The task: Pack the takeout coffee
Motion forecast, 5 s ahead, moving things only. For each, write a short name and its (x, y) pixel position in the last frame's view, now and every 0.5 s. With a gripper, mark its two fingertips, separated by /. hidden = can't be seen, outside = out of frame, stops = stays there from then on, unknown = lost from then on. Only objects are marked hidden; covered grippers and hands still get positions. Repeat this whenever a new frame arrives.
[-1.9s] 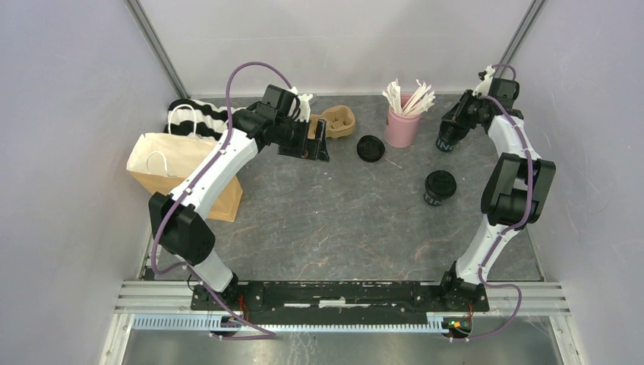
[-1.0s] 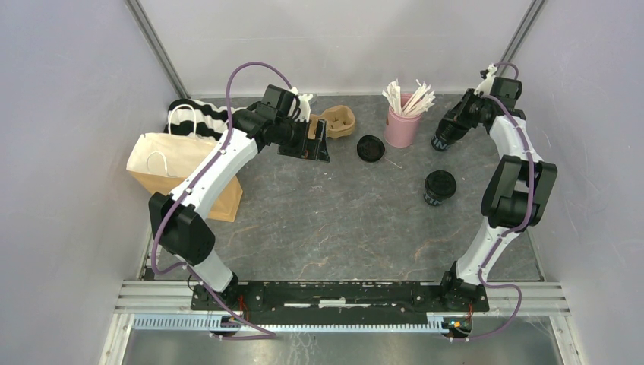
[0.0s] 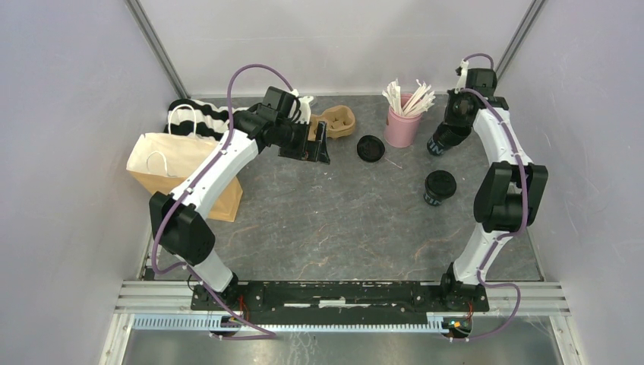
black coffee cup: (448, 136) (462, 145) (462, 145) (462, 145) (463, 145) (463, 145) (464, 144) (430, 158) (394, 172) hidden hidden
stack of black cups: (446, 138) (462, 146) stops
robot's left gripper: (305, 158)/(328, 162) (305, 161)/(329, 164) (306, 161)/(329, 164) (306, 161)/(329, 164) (307, 161)/(329, 164) (307, 161)/(329, 164) (307, 160)/(330, 163) (306, 161)/(328, 165) (295, 154)/(320, 157) (285, 163)/(312, 163) (284, 162)/(311, 161)
robot's right gripper: (447, 121)/(447, 121) (458, 127)/(458, 127) (456, 131)/(458, 131) (456, 131)/(458, 131) (456, 131)/(456, 131) (459, 129)/(459, 129) (462, 128)/(462, 128) (470, 117)/(470, 117) (427, 119)/(427, 119) (356, 211)/(356, 211) (354, 222)/(354, 221)

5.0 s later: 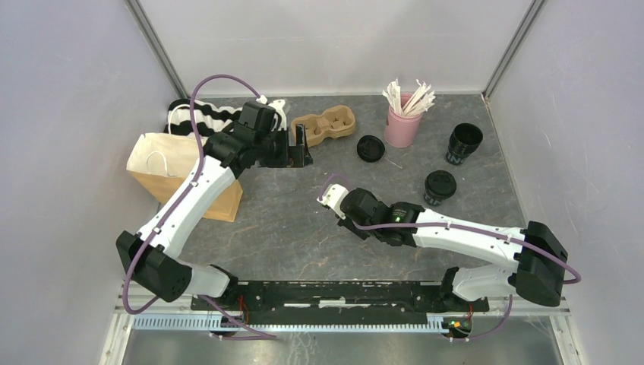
black plastic lid: (370, 147) (370, 147) (370, 147) (370, 147) (370, 147) (370, 147) (370, 146) (367, 137) (360, 130) (352, 126) (353, 126)
robot's left gripper: (284, 162)/(311, 161) (285, 161)/(312, 160) (280, 150)/(308, 151) (286, 148)/(314, 150) (292, 149)/(319, 151) (292, 149)/(319, 151) (292, 149)/(319, 151) (292, 152)/(318, 154) (313, 128)/(334, 122) (335, 130)/(346, 112) (342, 128)/(354, 111)
robot's right gripper: (353, 222)/(354, 221) (338, 210)/(345, 199) (358, 156)/(369, 150) (361, 145)/(372, 142) (359, 146)/(364, 144) (357, 150)/(361, 148) (359, 148)/(361, 148) (362, 130)/(362, 130) (349, 135)/(349, 135) (363, 126)/(363, 126) (365, 125)/(365, 125)

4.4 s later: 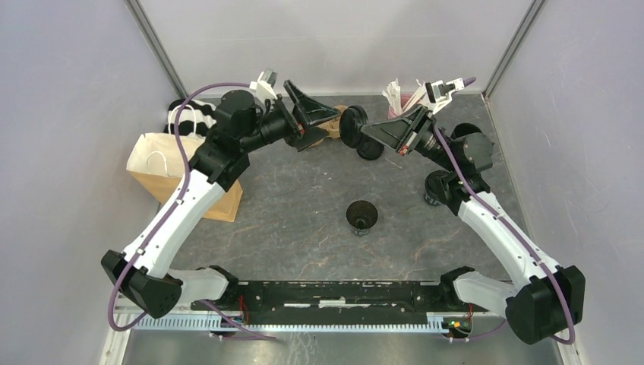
black plastic lid: (352, 126) (353, 126) (353, 127) (354, 127) (355, 127) (356, 127) (358, 159) (361, 191) (362, 213) stops
robot's left gripper: (329, 131)/(340, 113) (343, 129)/(355, 111) (340, 128)/(353, 111) (344, 130)/(358, 114) (346, 131)/(361, 117) (347, 130)/(362, 118) (338, 142)/(358, 135) (355, 192)/(380, 199) (354, 199)/(377, 211) (353, 204)/(375, 216) (352, 203)/(375, 216)
robot's right gripper: (363, 126)/(363, 126) (364, 125)/(364, 125) (365, 126)/(365, 126) (363, 127)/(363, 127) (362, 127)/(362, 127) (363, 127)/(363, 127) (373, 139)/(386, 136) (428, 165)/(462, 158) (431, 169)/(466, 162) stops

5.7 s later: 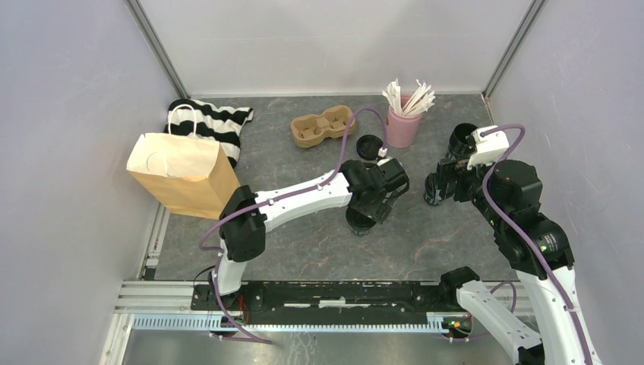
robot's left gripper: (351, 202)/(376, 216) (342, 194)/(370, 206) (325, 212)/(340, 208) (334, 214)/(344, 212) stops
robot's right gripper: (431, 172)/(466, 164) (423, 173)/(456, 165) (388, 213)/(398, 213) (383, 214)/(388, 214) (381, 214)/(385, 214) stops

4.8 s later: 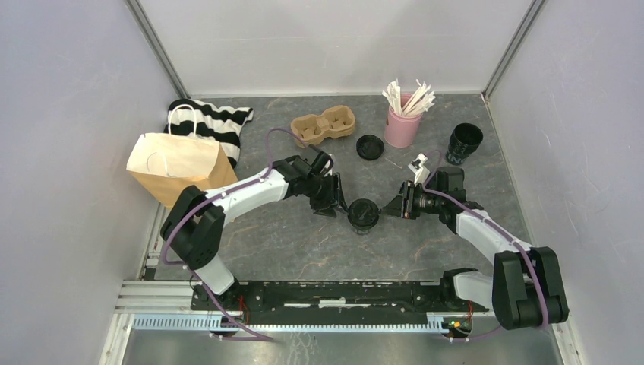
black coffee cup: (363, 217) (363, 217) (353, 226) (348, 225) stops
black plastic lid: (363, 212) (363, 212) (353, 225) (348, 223) stops
robot's left gripper: (336, 216)/(347, 213) (336, 214)/(347, 212) (331, 207)/(347, 206) (332, 207)/(349, 208) (319, 227)/(332, 225) (318, 224)/(332, 222) (318, 223)/(332, 220) (319, 224)/(331, 221) (318, 224)/(329, 222) (318, 221)/(330, 220) (315, 212)/(329, 212)
robot's right gripper: (379, 213)/(382, 213) (379, 212)/(383, 212) (383, 210)/(388, 210) (374, 216)/(382, 215) (368, 215)/(373, 216) (365, 218)/(370, 219) (362, 220)/(366, 221) (361, 223)/(365, 224) (361, 224)/(365, 224) (360, 222)/(365, 222) (362, 219)/(368, 219)

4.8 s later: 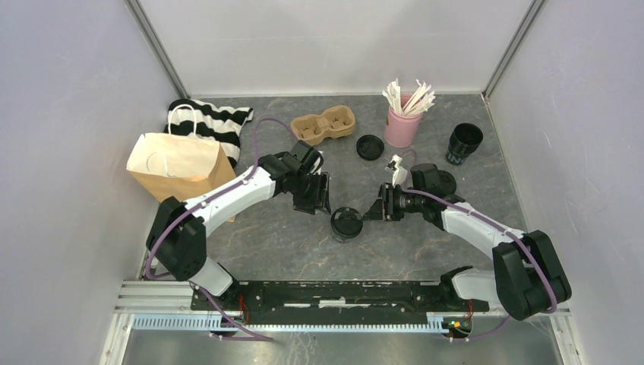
robot's left gripper: (315, 213)/(330, 213) (311, 214)/(326, 214) (308, 212)/(330, 212) (316, 228)/(330, 227) (319, 230)/(331, 229) (320, 227)/(331, 226) (321, 227)/(331, 226) (321, 227)/(331, 226) (321, 227)/(331, 226) (316, 223)/(332, 221) (320, 218)/(331, 216)
robot's right gripper: (362, 218)/(367, 218) (360, 209)/(366, 209) (354, 222)/(363, 221) (351, 228)/(357, 227) (350, 229)/(354, 228) (347, 229)/(354, 228) (345, 240)/(351, 238) (343, 226)/(352, 223) (342, 216)/(347, 216) (344, 217)/(354, 216) (347, 228)/(354, 227)

